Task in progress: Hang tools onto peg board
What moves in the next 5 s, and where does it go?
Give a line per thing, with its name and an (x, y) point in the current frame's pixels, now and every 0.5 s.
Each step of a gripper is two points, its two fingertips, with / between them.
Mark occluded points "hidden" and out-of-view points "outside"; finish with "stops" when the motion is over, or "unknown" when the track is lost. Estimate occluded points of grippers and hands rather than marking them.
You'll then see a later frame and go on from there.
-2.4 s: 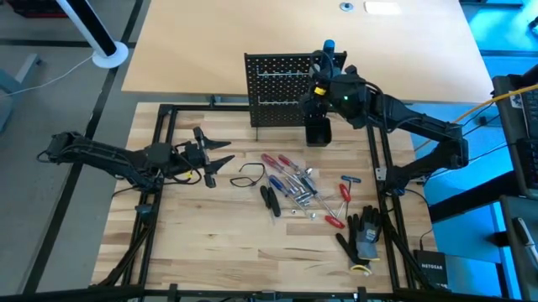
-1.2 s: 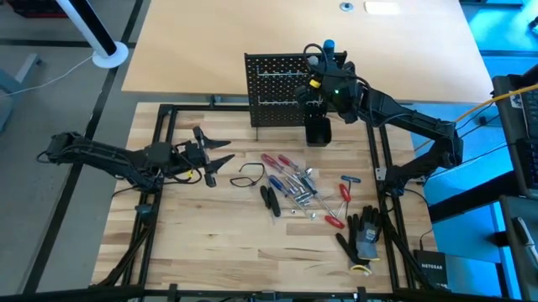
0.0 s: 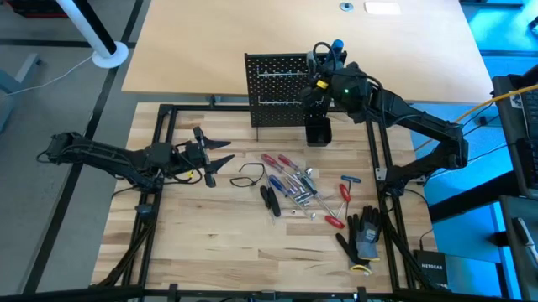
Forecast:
robot's right gripper: (308, 74)/(319, 68) (304, 85)/(314, 77) (283, 87)/(292, 76) (297, 73)/(308, 65) (303, 71)/(314, 63) (295, 83)/(306, 75) (297, 125)/(305, 114) (295, 172)/(299, 162) (313, 195)/(318, 187) stops

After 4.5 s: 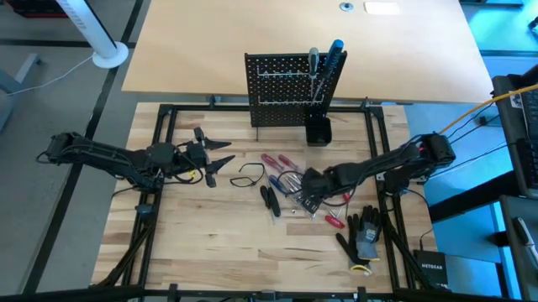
grey-handled screwdriver: (313, 190) (313, 190) (313, 190) (313, 190) (314, 188) (313, 178) (308, 149) (305, 120) (305, 97) (305, 75) (307, 70)
robot's right gripper: (310, 197)/(316, 189) (310, 193)/(316, 187) (313, 193)/(317, 189) (314, 192)/(317, 189) (314, 189)/(316, 187) (310, 180)/(313, 177) (302, 144)/(305, 141) (297, 112)/(301, 109) (298, 78)/(303, 76) (297, 74)/(302, 72) (302, 69)/(307, 68)

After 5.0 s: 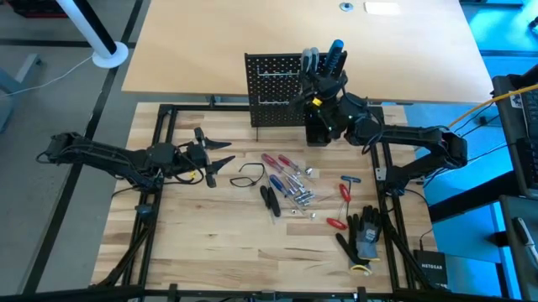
robot's right gripper: (302, 69)/(307, 68) (301, 70)/(305, 68) (302, 71)/(306, 70) (301, 72)/(309, 70) (299, 74)/(310, 71) (293, 95)/(304, 89) (281, 155)/(286, 146) (299, 139)/(306, 131) (308, 105)/(316, 99) (309, 97)/(310, 97) (304, 99)/(305, 98)

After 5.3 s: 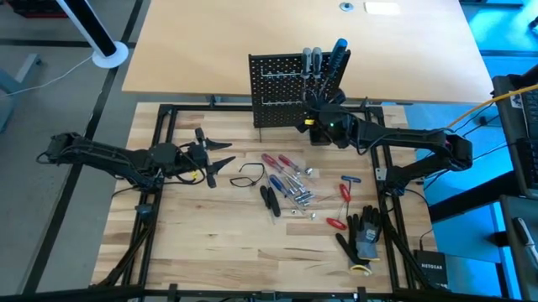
black-handled screwdriver: (267, 201) (267, 201) (267, 201) (267, 201) (267, 201) (267, 201) (267, 201) hidden hidden (281, 200) (283, 195)
robot's right gripper: (307, 97)/(309, 96) (308, 108)/(309, 107) (296, 142)/(297, 141) (283, 179)/(285, 173) (281, 193)/(285, 185) (274, 198)/(278, 190) (268, 205)/(271, 197) (259, 212)/(261, 204) (263, 205)/(267, 197) (266, 200)/(271, 192) (266, 193)/(272, 187)

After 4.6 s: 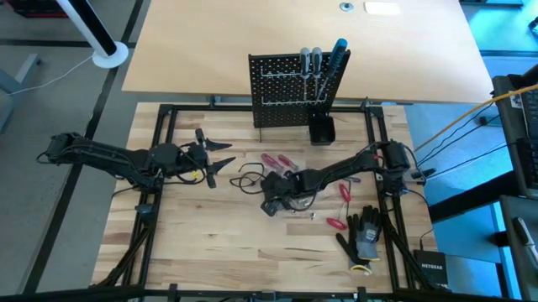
black-handled screwdriver: (281, 200) (284, 194) (285, 193) (284, 190) (282, 180) (279, 147) (280, 118) (278, 97) (274, 86) (270, 78) (270, 77)
robot's right gripper: (267, 197)/(272, 190) (267, 193)/(272, 187) (268, 193)/(273, 188) (271, 188)/(274, 185) (269, 174)/(272, 171) (276, 145)/(280, 141) (272, 118)/(276, 114) (271, 85)/(275, 82) (271, 75)/(275, 72) (260, 71)/(264, 68) (263, 73)/(268, 70)

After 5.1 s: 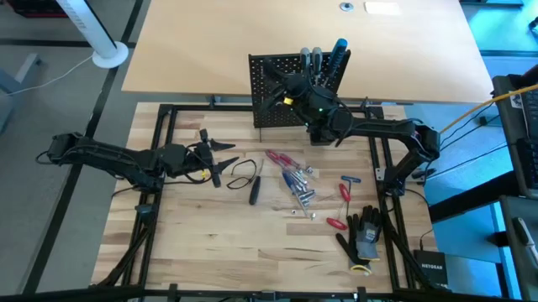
black-handled screwdriver: (272, 75) (273, 74) (271, 79) (266, 93) (260, 107) (250, 129) (242, 146) (240, 148) (239, 150) (238, 153) (238, 157)
robot's left gripper: (236, 146)/(239, 157) (236, 146)/(239, 157) (236, 145)/(239, 156) (236, 145)/(239, 156) (236, 144)/(239, 155) (241, 151)/(243, 162) (244, 148)/(247, 159) (245, 151)/(247, 157) (246, 155)/(246, 156) (245, 158)/(246, 158) (248, 160)/(248, 160)
robot's right gripper: (265, 72)/(270, 69) (268, 68)/(272, 66) (267, 68)/(272, 65) (267, 70)/(272, 67) (262, 82)/(266, 79) (242, 131)/(245, 125) (234, 147)/(237, 142) (234, 147)/(237, 141) (234, 148)/(237, 141) (247, 159)/(252, 143) (245, 162)/(250, 146)

